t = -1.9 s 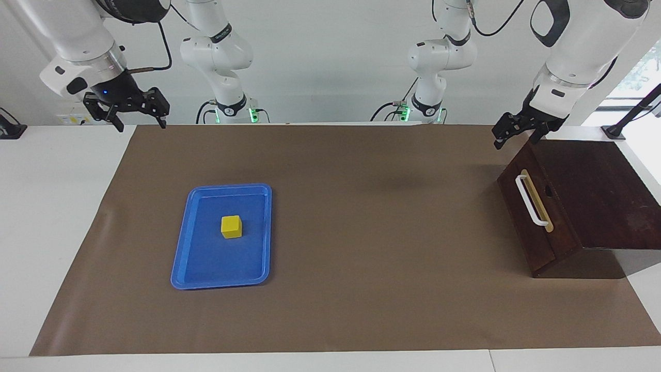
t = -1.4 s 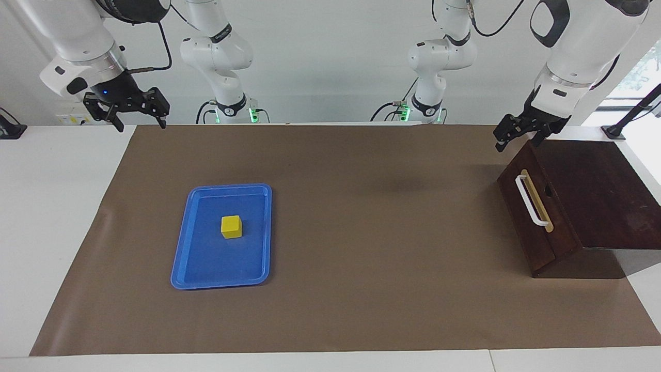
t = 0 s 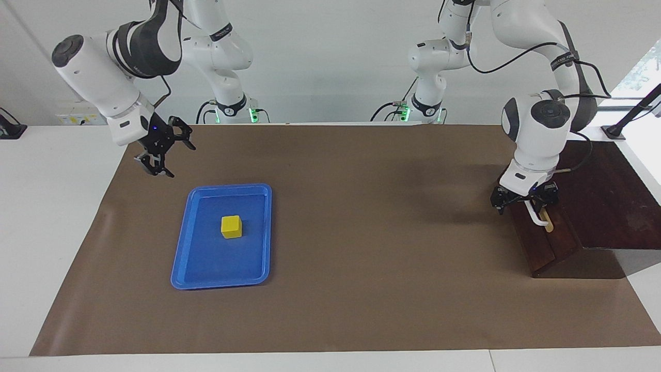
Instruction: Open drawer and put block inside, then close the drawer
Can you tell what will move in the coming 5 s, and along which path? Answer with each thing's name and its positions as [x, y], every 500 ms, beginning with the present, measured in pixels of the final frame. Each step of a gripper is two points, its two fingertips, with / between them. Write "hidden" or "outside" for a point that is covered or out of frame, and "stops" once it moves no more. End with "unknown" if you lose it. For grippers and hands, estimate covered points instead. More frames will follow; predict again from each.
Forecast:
yellow block: [231, 226] [231, 226] [231, 226] [231, 226] [231, 226] [231, 226] [231, 227] [238, 219] [277, 190] [324, 177] [340, 176]
wooden drawer with white handle: [566, 204] [541, 204] [524, 203] stops
robot's left gripper: [503, 212]/[536, 210] [476, 218]/[508, 214] [447, 218]/[478, 213] [449, 203]/[480, 195] [443, 179]/[463, 162] [419, 178]/[418, 153] [397, 186]/[392, 160] [384, 191]/[376, 165] [386, 192]/[377, 166] [366, 183]/[357, 159] [355, 187]/[345, 162]
robot's right gripper: [173, 176]/[192, 151] [198, 209]/[207, 183] [210, 236]/[215, 209] [219, 240]/[221, 214] [224, 239]/[224, 213] [226, 238]/[226, 213] [228, 235]/[228, 221] [231, 231]/[231, 216] [273, 195]/[272, 179] [322, 185]/[321, 169] [337, 182]/[335, 167]

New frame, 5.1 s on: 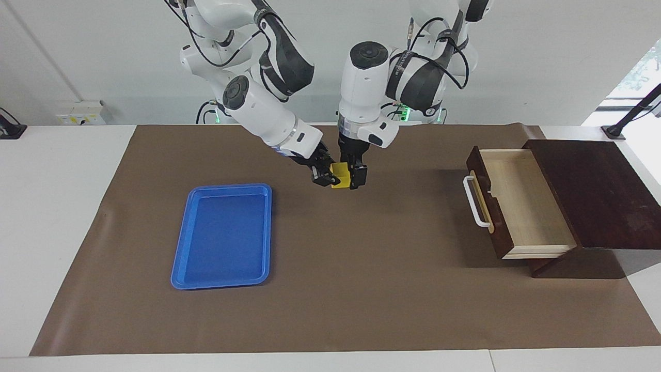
yellow block: [341, 176] [339, 177] [341, 177] [355, 176] [446, 167] [509, 180] [513, 186] [505, 189] [506, 189] [507, 189] hidden
wooden drawer with white handle: [521, 203] [521, 203] [521, 203] [521, 203] [521, 203] [521, 203] [521, 203] [521, 203] [521, 203] [529, 203] [554, 204]
robot's left gripper: [354, 188]/[345, 164] [349, 185]/[343, 170] [349, 185]/[343, 170] [363, 184]/[359, 169] [461, 174]/[454, 157] [527, 187]/[517, 172] [524, 193]/[515, 179] [525, 197]/[512, 176] [477, 201]/[467, 175] [492, 212]/[481, 186] [535, 208]/[522, 183]
robot's right gripper: [337, 183]/[335, 168] [335, 186]/[333, 171] [335, 186]/[333, 170] [327, 190]/[324, 164] [273, 194]/[277, 165] [219, 184]/[232, 154] [182, 161]/[205, 133] [148, 133]/[183, 116] [130, 127]/[169, 124] [130, 141]/[169, 139] [131, 140]/[169, 138]

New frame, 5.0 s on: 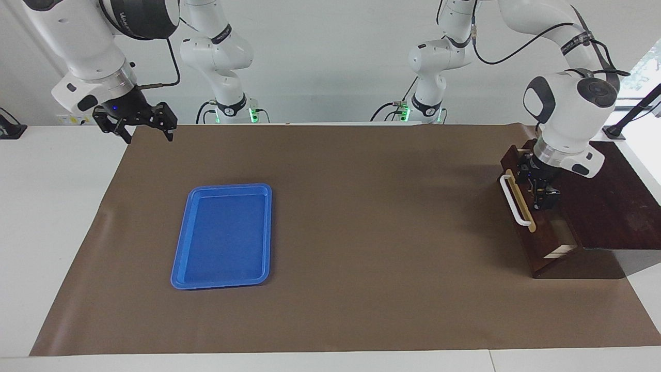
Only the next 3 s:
robot's left gripper: [532, 209]/[519, 184] [550, 205]/[539, 180] [528, 162]/[547, 143] [503, 149]/[533, 140] [498, 135]/[530, 129] [497, 136]/[528, 130] [495, 140]/[526, 134]

